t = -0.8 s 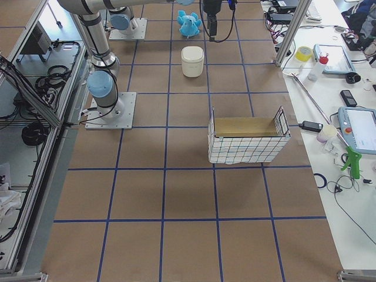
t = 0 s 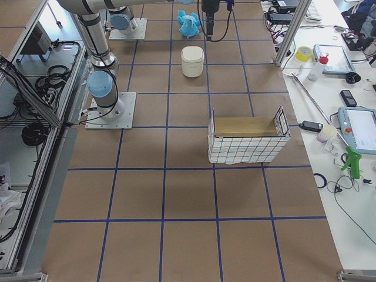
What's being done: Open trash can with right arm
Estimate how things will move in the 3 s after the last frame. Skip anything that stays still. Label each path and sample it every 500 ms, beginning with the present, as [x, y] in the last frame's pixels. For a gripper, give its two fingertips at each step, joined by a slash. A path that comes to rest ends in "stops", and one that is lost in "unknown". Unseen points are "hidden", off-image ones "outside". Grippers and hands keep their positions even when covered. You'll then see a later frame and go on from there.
black robot gripper: [208, 41]/[210, 41] [202, 47]/[204, 47] [195, 53]/[198, 53] [191, 58]/[193, 58] [191, 55]/[194, 55] [196, 41]/[199, 41] [205, 41]/[208, 41]

